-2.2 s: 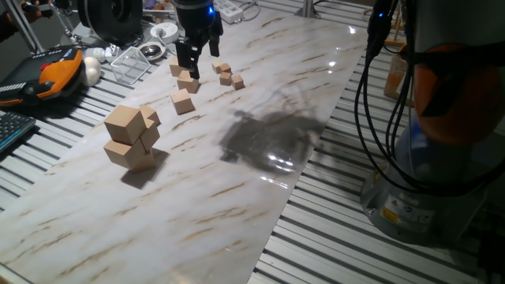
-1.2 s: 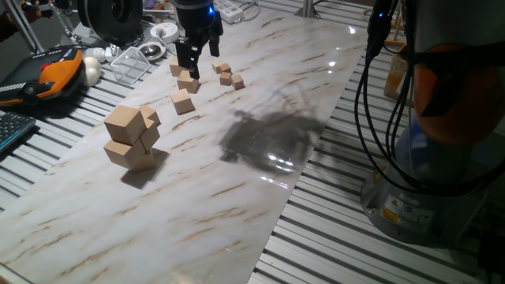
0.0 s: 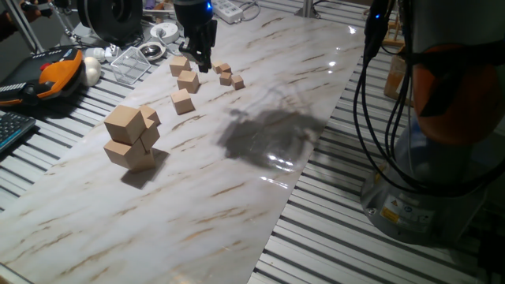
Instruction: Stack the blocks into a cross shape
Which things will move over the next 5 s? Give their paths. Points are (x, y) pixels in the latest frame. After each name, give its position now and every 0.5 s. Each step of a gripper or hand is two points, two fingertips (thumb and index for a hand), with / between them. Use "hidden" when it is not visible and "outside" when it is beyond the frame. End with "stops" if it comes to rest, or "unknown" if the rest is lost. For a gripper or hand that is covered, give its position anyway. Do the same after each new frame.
human hand: (36, 15)/(39, 8) (37, 15)/(39, 8) (37, 16)/(40, 9) (37, 17)/(41, 10) (38, 17)/(42, 10) (38, 14)/(43, 7) (39, 12)/(44, 5) (41, 11)/(47, 5) (40, 9)/(45, 3) (41, 10)/(47, 4) (42, 12)/(49, 6)
gripper: (203, 71)/(208, 66) (205, 68)/(205, 68) (205, 71)/(205, 71) (207, 74)/(207, 74) (205, 78)/(205, 78) (198, 69)/(198, 69) (198, 69)/(198, 69) (198, 69)/(198, 69) (191, 62)/(191, 62) (185, 60)/(185, 60) (188, 64)/(188, 64)

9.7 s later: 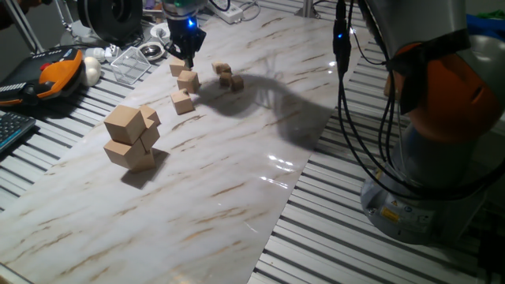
large wooden cube: (180, 66) (180, 66) (180, 66) (188, 68) (202, 71) (208, 72) stops
human hand: outside outside outside outside (126, 49)/(142, 44) (92, 33)/(104, 28) (34, 6)/(42, 2) (34, 6)/(42, 2) outside outside outside

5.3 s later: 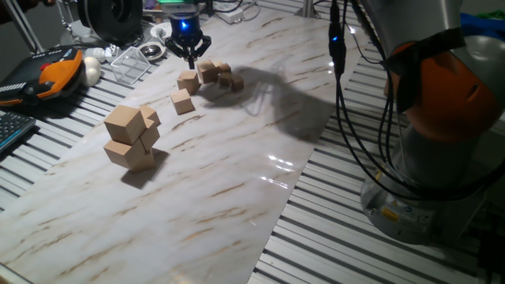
gripper: (191, 66)/(191, 66) (182, 66)/(193, 67) (179, 64)/(195, 66) (181, 64)/(196, 67) (177, 66)/(197, 70) (172, 64)/(197, 68) (172, 66)/(193, 69) (172, 66)/(193, 69) (171, 66)/(193, 69) (175, 68)/(196, 71) (175, 72)/(196, 75)

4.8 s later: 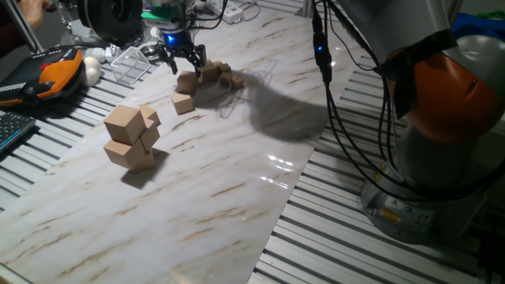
large wooden cube: (188, 82) (188, 82) (188, 82) (188, 82) (190, 82) (189, 78) (193, 74) (197, 77) (199, 78) stops
human hand: (49, 8)/(46, 2) (49, 8)/(46, 2) (50, 10)/(48, 2) (51, 11)/(50, 3) (53, 11)/(50, 3) (47, 6)/(46, 1) (48, 6)/(47, 1) (56, 9)/(54, 2) stops
gripper: (176, 71)/(197, 74) (173, 71)/(197, 74) (173, 73)/(199, 76) (176, 76)/(200, 79) (181, 79)/(198, 81) (181, 74)/(195, 76) (185, 69)/(198, 73) (191, 72)/(202, 77) stops

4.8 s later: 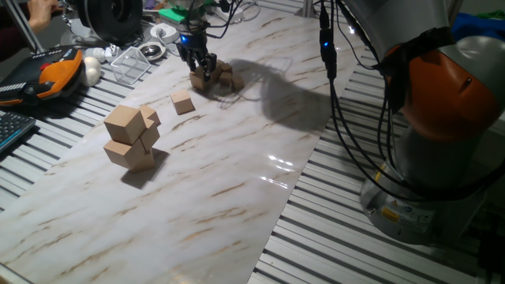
human hand: (58, 9)/(57, 2) (58, 9)/(57, 2) (58, 9)/(57, 2) (58, 9)/(57, 2) (58, 9)/(57, 2) (58, 9)/(57, 2) (58, 9)/(57, 2) (58, 9)/(57, 2) (57, 9)/(56, 2) (56, 8)/(54, 2) (47, 4)/(45, 1)

